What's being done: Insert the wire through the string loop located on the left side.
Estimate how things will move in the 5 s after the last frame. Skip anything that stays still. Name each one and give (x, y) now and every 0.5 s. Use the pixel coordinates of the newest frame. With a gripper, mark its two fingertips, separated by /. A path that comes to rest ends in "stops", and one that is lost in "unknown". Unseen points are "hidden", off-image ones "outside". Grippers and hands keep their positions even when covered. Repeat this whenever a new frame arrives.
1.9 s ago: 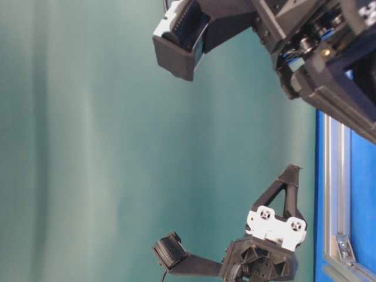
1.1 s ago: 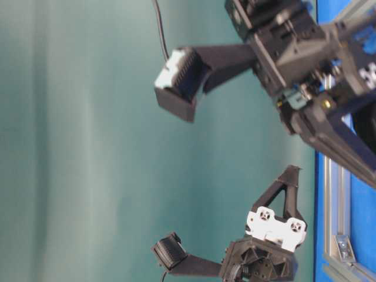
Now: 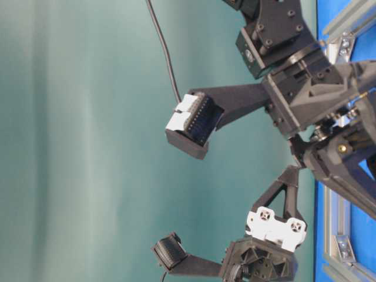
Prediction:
left gripper: (300, 169)/(295, 166) (300, 169)/(295, 166) (300, 169)/(295, 166) (300, 169)/(295, 166) (300, 169)/(295, 166) (300, 169)/(295, 166) (296, 220)/(291, 218) outside outside outside outside

